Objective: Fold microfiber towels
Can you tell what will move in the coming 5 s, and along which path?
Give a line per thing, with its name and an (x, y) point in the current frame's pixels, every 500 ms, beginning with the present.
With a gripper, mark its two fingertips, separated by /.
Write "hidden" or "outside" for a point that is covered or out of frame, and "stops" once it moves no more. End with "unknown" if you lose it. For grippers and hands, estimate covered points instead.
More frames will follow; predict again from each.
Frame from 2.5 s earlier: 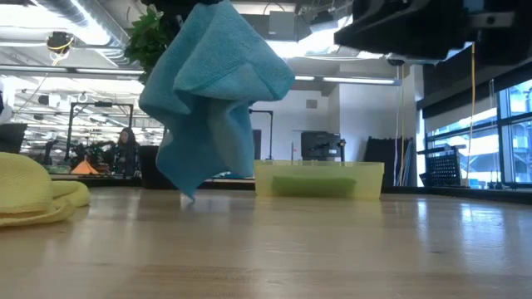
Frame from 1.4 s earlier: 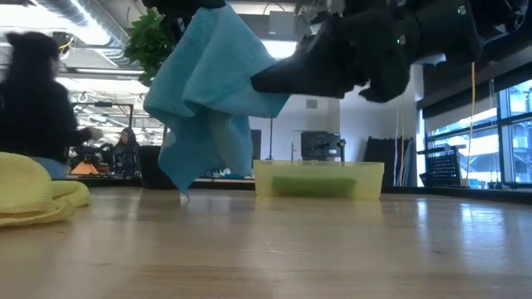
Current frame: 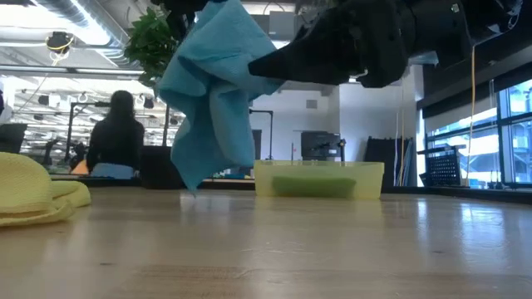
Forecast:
blue microfiber towel: (218, 90) (219, 91) (221, 91) (221, 91) (221, 91) (221, 91) (225, 92) (229, 93) (251, 97) (343, 117) (342, 129)
robot's left gripper: outside (232, 3)/(232, 3) (232, 1)/(232, 1) outside outside outside outside (217, 29)/(217, 29) (206, 45)/(205, 35) outside outside
robot's right gripper: (250, 59)/(248, 60) (250, 55)/(249, 55) (283, 65)/(277, 55) (301, 100)/(286, 70) (274, 115)/(268, 80) (263, 106)/(261, 80) (244, 63)/(244, 61) outside outside outside outside

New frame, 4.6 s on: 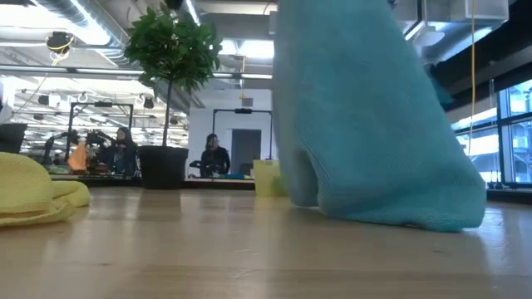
blue microfiber towel: (362, 120) (338, 132) (319, 130) (291, 98) (280, 64) (286, 52) (288, 50) (290, 49) (289, 48) (290, 49) (290, 65)
robot's left gripper: outside outside (275, 1)/outside (276, 29)/(284, 11) (261, 80)/(264, 80) (270, 44)/(271, 52) (314, 56)/(320, 81) (290, 68)/(298, 103) (271, 73)/(276, 109) (263, 61)/(271, 89) (255, 4)/(255, 4)

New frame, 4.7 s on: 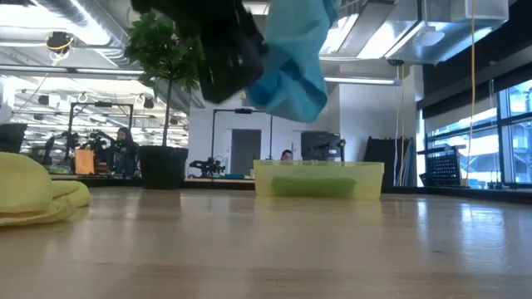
blue microfiber towel: (291, 50) (289, 75) (288, 100) (299, 100) (319, 110) (333, 203) (337, 208) (343, 207) (341, 208) stops
robot's left gripper: (262, 40)/(265, 50) outside outside outside (166, 80)/(166, 80) (163, 162)/(163, 162) (165, 181)/(166, 181) (166, 186)/(170, 183) (180, 153)/(181, 146) (162, 171)/(163, 166) (176, 188)/(181, 186)
robot's right gripper: outside outside outside outside (430, 35)/(430, 35) (425, 146)/(425, 146) (423, 164)/(423, 163) (419, 165)/(420, 163) (422, 170)/(423, 164) (382, 120)/(376, 126) (343, 155)/(341, 157)

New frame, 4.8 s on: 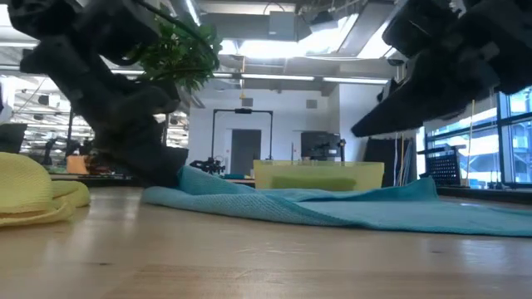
blue microfiber towel: (341, 208) (333, 206) (326, 205) (323, 206) (325, 206) (325, 203) (329, 206) (334, 210) (329, 210) (316, 210) (308, 209)
robot's left gripper: (173, 188)/(177, 186) (163, 202)/(166, 198) (149, 168)/(142, 158) (154, 165)/(146, 156) (174, 190)/(174, 186) (201, 172)/(207, 170) (178, 168)/(184, 168) (163, 185)/(165, 184) (165, 182)/(162, 180) (77, 177)/(55, 170) (129, 51)/(103, 39)
robot's right gripper: (361, 118)/(354, 124) (336, 200)/(335, 200) (336, 204)/(336, 204) (339, 208)/(338, 208) (339, 209)/(339, 209) (343, 213)/(342, 213) stops

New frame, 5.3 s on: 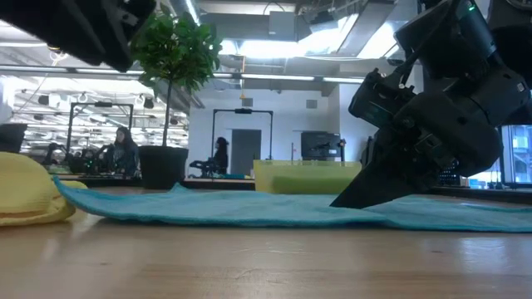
blue microfiber towel: (308, 209) (308, 209) (308, 209) (308, 209) (308, 209) (308, 209) (307, 208) (303, 203) (300, 199) (303, 198) (308, 198)
yellow microfiber towel: (32, 191) (32, 191) (32, 191) (32, 191) (32, 191) (32, 191) (32, 188) (37, 174) (41, 159) (46, 151) (52, 145)
robot's left gripper: (130, 64)/(108, 58) (149, 103)/(114, 98) (85, 175)/(17, 186) (98, 169)/(40, 184) (105, 186)/(48, 204) (99, 194)/(54, 210) (80, 201)/(64, 206) (65, 169)/(65, 169) (112, 131)/(112, 131) (151, 126)/(151, 126) (151, 124)/(150, 124)
robot's right gripper: (344, 215)/(343, 215) (343, 215)/(343, 215) (343, 215)/(343, 215) (343, 215)/(343, 215) (343, 215)/(342, 215) (343, 215)/(343, 215) (343, 215)/(343, 215) (346, 218)/(346, 218) (351, 204)/(345, 203) (283, 62)/(273, 82) (165, 112)/(177, 122)

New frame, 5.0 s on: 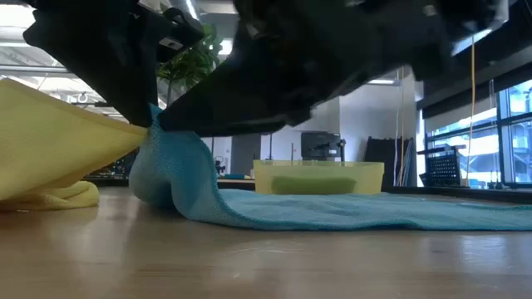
blue microfiber towel: (308, 198) (308, 198) (308, 198) (322, 211) (353, 203) (381, 182) (378, 183) (378, 183) (378, 183) (382, 179) (373, 138)
yellow microfiber towel: (52, 145) (51, 146) (43, 176) (44, 185) (42, 186) (37, 182) stops
robot's left gripper: (151, 124)/(150, 124) (146, 124)/(146, 124) (113, 138)/(100, 139) (90, 164)/(60, 171) (17, 193)/outside (78, 158)/(53, 169) (147, 162)/(118, 180) (157, 190)/(127, 210) (157, 193)/(135, 206) (151, 206)/(150, 207) (181, 107)/(181, 107)
robot's right gripper: (165, 112)/(177, 122) (151, 111)/(164, 122) (166, 135)/(166, 136) (218, 147)/(218, 148) (411, 179)/(410, 179) (424, 87)/(424, 87) (414, 82)/(413, 84) (412, 83)/(410, 84) (412, 84)/(411, 85) (411, 89)/(410, 91) outside

